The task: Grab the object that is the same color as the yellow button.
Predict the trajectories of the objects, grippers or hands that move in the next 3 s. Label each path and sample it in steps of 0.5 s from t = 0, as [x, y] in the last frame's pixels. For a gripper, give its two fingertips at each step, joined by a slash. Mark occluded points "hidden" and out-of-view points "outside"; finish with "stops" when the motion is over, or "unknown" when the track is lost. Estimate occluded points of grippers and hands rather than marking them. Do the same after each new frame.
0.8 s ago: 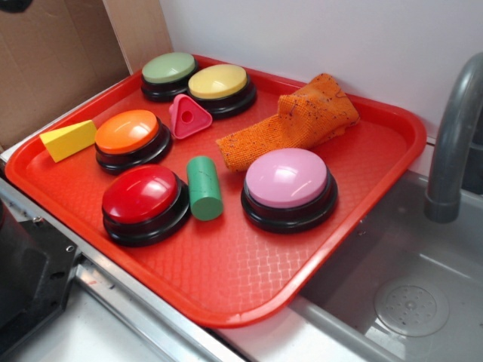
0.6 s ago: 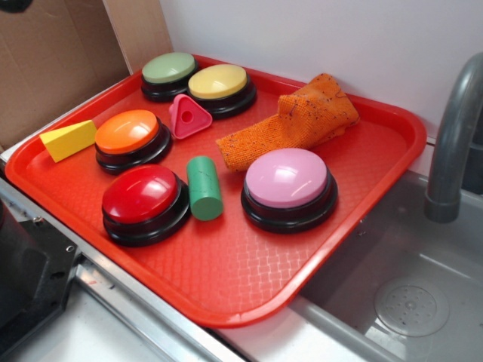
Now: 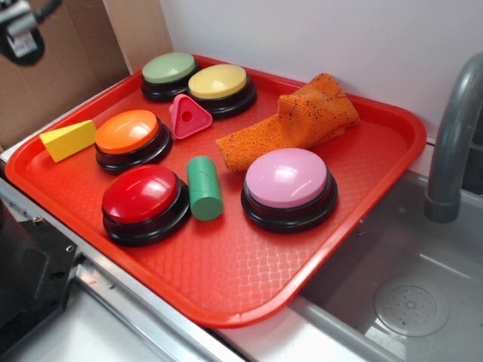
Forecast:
yellow wedge block: [69, 140] [69, 140] [69, 140] [69, 140] [67, 137] [70, 131] [82, 68]
robot's right gripper: outside/[27, 47] [20, 68]/[38, 96] [33, 97]/[51, 122] [50, 131]/[65, 154] [56, 129]/[65, 148] [59, 131]/[67, 148] [66, 65]/[87, 74]

